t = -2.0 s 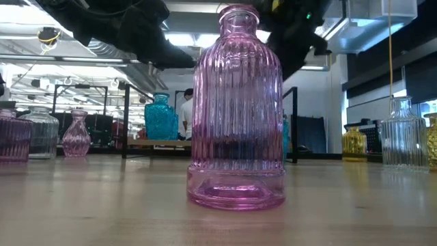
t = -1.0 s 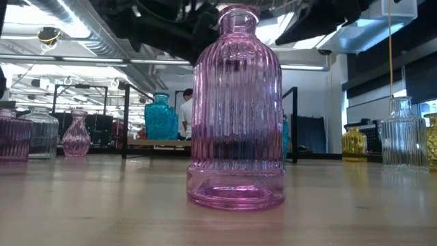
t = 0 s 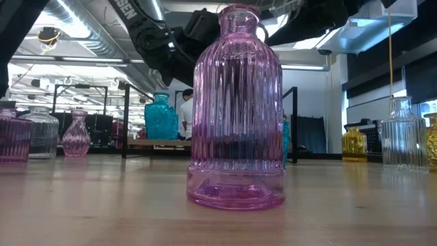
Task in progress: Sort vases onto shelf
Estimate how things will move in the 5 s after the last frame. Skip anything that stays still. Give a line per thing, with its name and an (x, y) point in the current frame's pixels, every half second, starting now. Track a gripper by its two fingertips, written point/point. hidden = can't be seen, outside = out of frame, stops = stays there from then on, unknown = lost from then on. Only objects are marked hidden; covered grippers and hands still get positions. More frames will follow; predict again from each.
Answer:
teal glass vase: (264, 134) (256, 130) (237, 115) (192, 104) (165, 113) (157, 117) (152, 118) stops
robot's left gripper: (275, 116)/(280, 114) (273, 118)/(277, 117) (256, 96)/(259, 95) (201, 81)/(205, 81) (170, 98)/(176, 101) (163, 103)/(169, 106) (163, 103)/(169, 108) (165, 99)/(172, 104) (164, 102)/(172, 106) (173, 86)/(179, 89) (141, 107)/(141, 108)

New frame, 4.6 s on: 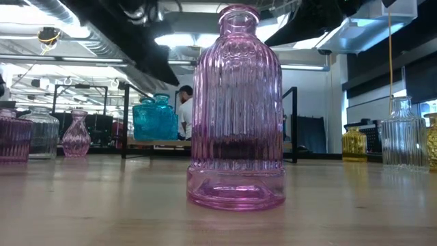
tall pink ribbed bottle: (237, 111) (237, 111) (237, 111) (237, 111) (237, 111) (237, 111) (234, 111) (231, 111) (224, 95) (210, 72) (207, 71)
robot's left gripper: (173, 83)/(178, 85) (140, 111)/(141, 113) (142, 112)/(145, 116) (163, 100)/(162, 100) (192, 83)/(185, 77) (171, 91)/(159, 86) (142, 123)/(123, 126) (149, 122)/(132, 125) (148, 121)/(131, 124) (134, 117)/(116, 121) (149, 103)/(141, 102)
robot's right gripper: (267, 44)/(265, 45) (267, 44)/(265, 46) (267, 44)/(265, 46) (267, 44)/(265, 46) (267, 63)/(261, 67) (276, 24)/(260, 40) (263, 6)/(235, 46) (233, 31)/(221, 54) (227, 41)/(225, 46) (210, 32)/(211, 35) (203, 45)/(205, 47)

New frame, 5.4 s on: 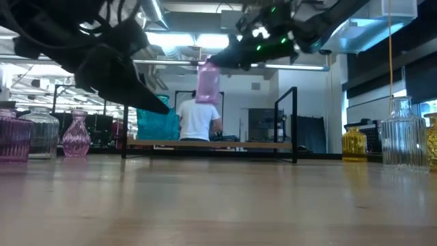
tall pink ribbed bottle: (208, 81) (194, 105) (191, 115) (192, 117) stops
robot's left gripper: (168, 111)/(166, 111) (168, 114)/(165, 114) (169, 112)/(166, 112) (169, 112)/(166, 111) (169, 112)/(166, 111) (169, 112)/(166, 111) (152, 75)/(148, 71) (48, 58)/(47, 52) (5, 99)/outside (2, 111)/outside outside
robot's right gripper: (208, 61)/(209, 62) (190, 89)/(192, 90) (191, 95)/(193, 96) (192, 101)/(194, 102) (191, 101)/(196, 102) (200, 73)/(205, 76) (233, 58)/(232, 62) (245, 37)/(241, 43) (245, 46)/(243, 50) stops

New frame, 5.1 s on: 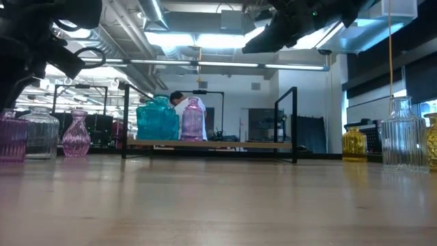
short pink square bottle: (8, 133) (57, 104) (111, 103) (167, 107) (184, 117) (185, 118) (186, 119) (186, 120) (185, 122) stops
robot's left gripper: outside (50, 90)/(46, 86) (139, 71)/(135, 68) (185, 81)/(184, 81) (182, 104)/(182, 106) (183, 106)/(182, 107) (185, 106)/(185, 108) (185, 107)/(185, 108) (185, 109)/(185, 110) (184, 113)/(183, 115) (184, 113)/(184, 115)
robot's right gripper: (246, 47)/(243, 51) (250, 54)/(247, 58) (264, 61)/(257, 65) (271, 71)/(264, 74) (270, 70)/(263, 74) stops

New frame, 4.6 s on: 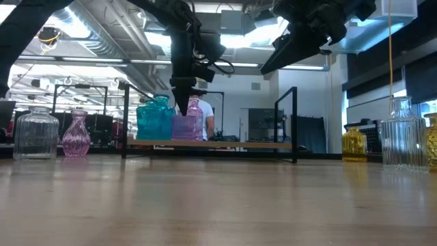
robot's left gripper: (184, 113)/(184, 115) (184, 113)/(183, 115) (184, 113)/(184, 115) (185, 113)/(184, 116) (183, 109)/(182, 112) (183, 81)/(184, 83) (147, 39)/(149, 37) (111, 52)/(114, 52) (89, 93)/(90, 95) (79, 110)/(81, 112) (79, 119)/(80, 120)

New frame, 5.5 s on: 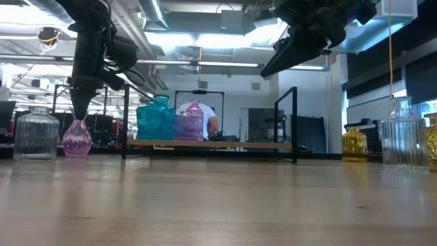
pink teardrop vase: (77, 135) (80, 127) (90, 114) (126, 104) (177, 99) (180, 118) stops
robot's left gripper: (80, 119)/(80, 120) (84, 111)/(84, 111) (86, 96)/(86, 96) (119, 80)/(118, 80) (179, 80)/(179, 80) (180, 104)/(180, 104) (182, 105)/(181, 106) (179, 69)/(179, 68) (112, 54)/(113, 52) (43, 88)/(44, 87) (43, 107)/(43, 107)

